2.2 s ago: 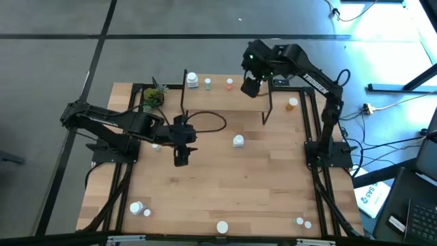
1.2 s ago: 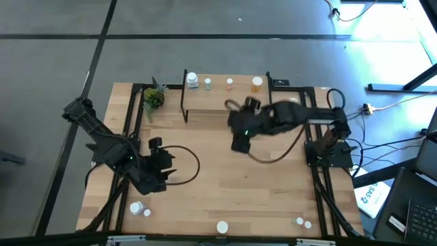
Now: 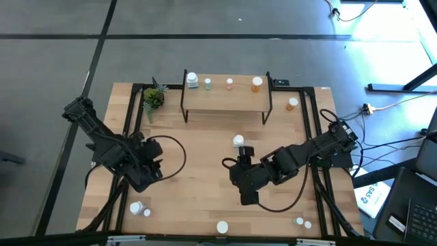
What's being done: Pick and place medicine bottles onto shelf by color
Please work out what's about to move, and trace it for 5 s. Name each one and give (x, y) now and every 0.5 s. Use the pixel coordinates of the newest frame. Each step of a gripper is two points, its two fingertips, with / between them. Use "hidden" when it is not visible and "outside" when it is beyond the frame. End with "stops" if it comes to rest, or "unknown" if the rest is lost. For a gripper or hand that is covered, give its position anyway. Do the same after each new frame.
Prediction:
robot's left gripper: (157, 150)/(162, 159) (155, 145)/(161, 153) (150, 171)/(155, 179) (138, 185)/(142, 194) (139, 193)/(142, 203) (135, 202)/(138, 213) (134, 203)/(136, 213) (133, 203)/(136, 213) (134, 203)/(137, 212) stops
robot's right gripper: (234, 184)/(233, 168) (234, 184)/(233, 168) (235, 185)/(233, 170) (236, 186)/(234, 171) (236, 188)/(234, 173) (233, 189)/(231, 174) (235, 194)/(233, 179) (238, 199)/(234, 183) stops

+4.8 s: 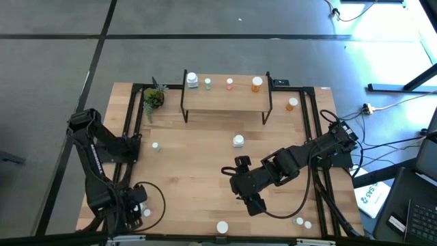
robot's left gripper: (134, 201)/(139, 213) (133, 199)/(139, 212) (132, 202)/(138, 214) (133, 201)/(139, 213) (133, 202)/(139, 211) (134, 203)/(138, 210) (132, 196)/(137, 202) (144, 192)/(147, 200) (163, 180)/(164, 189) (184, 157)/(184, 166) (194, 117)/(193, 125)
robot's right gripper: (238, 199)/(234, 183) (238, 199)/(234, 183) (238, 199)/(234, 183) (238, 199)/(234, 183) (237, 199)/(233, 184) (237, 199)/(233, 184) (237, 199)/(233, 184) (237, 199)/(233, 184) (237, 199)/(233, 184) (241, 185)/(236, 170) (252, 137)/(254, 122)

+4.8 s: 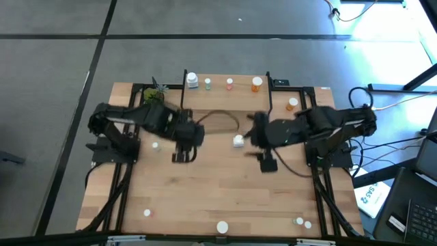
robot's left gripper: (193, 135)/(192, 144) (189, 95)/(189, 103) (192, 90)/(191, 97) (192, 89)/(191, 96) (191, 87)/(190, 95) (192, 89)/(191, 96) (192, 89)/(191, 96) (192, 90)/(191, 97) (193, 87)/(192, 97) (191, 84)/(191, 96) (191, 82)/(191, 94)
robot's right gripper: (245, 154)/(243, 139) (252, 130)/(255, 115) (248, 122)/(254, 109) (247, 116)/(253, 103) stops

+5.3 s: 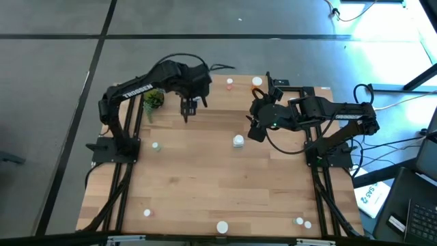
robot's left gripper: (195, 91)/(195, 104) (194, 104)/(194, 114) (192, 99)/(192, 108) (192, 94)/(192, 103) (192, 101)/(193, 111) (181, 120)/(185, 129) (166, 137)/(171, 145) (155, 145)/(162, 152) (154, 146)/(161, 153) (150, 144)/(159, 153) (151, 141)/(159, 150)

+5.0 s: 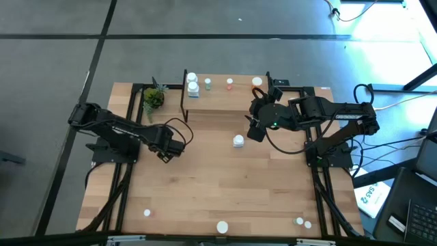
robot's left gripper: (151, 141)/(159, 150) (151, 143)/(159, 151) (153, 144)/(159, 150) (156, 145)/(159, 149) (165, 145)/(168, 149) (183, 142)/(185, 146) (192, 119)/(194, 124) (193, 103)/(195, 108) (202, 94)/(203, 100) (206, 96)/(206, 101) (207, 94)/(206, 99)
robot's right gripper: (246, 116)/(252, 103) (246, 116)/(252, 103) (246, 116)/(252, 103) (246, 116)/(252, 103) (246, 116)/(252, 103) (246, 116)/(252, 103) (246, 116)/(252, 103) (242, 138)/(242, 123) stops

